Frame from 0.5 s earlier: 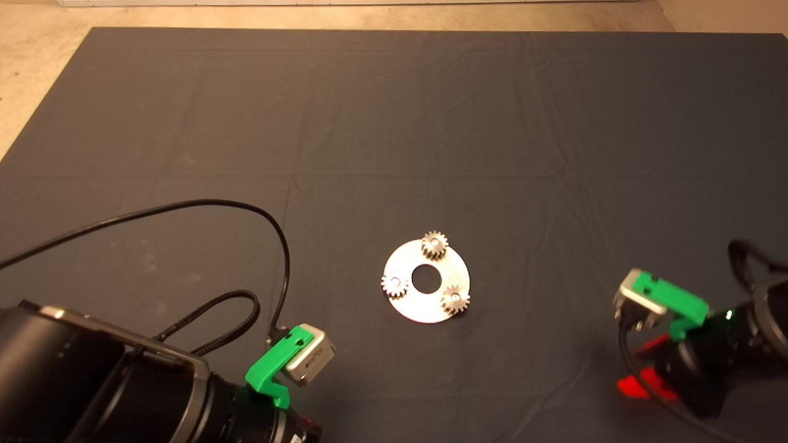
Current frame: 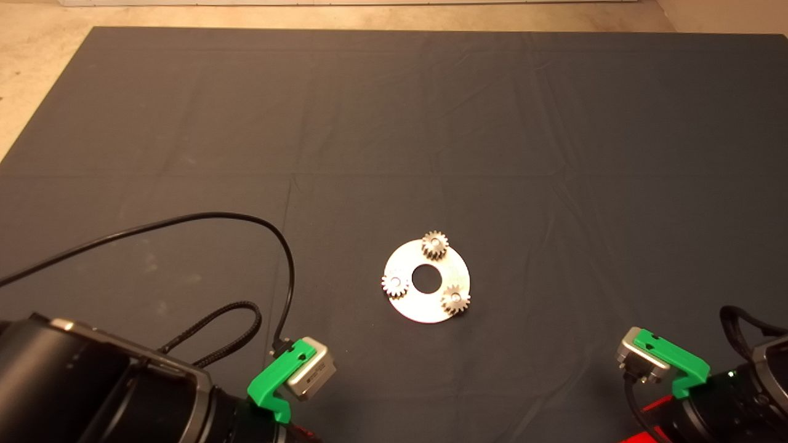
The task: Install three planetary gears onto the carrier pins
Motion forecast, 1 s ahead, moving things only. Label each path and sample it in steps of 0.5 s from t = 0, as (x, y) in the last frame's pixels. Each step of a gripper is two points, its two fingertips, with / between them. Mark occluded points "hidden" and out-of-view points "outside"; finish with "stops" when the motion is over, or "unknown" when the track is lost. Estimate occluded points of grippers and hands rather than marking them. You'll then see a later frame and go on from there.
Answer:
robot's right gripper: outside/(639, 422) (613, 432)/(625, 409) (602, 420)/(614, 397)

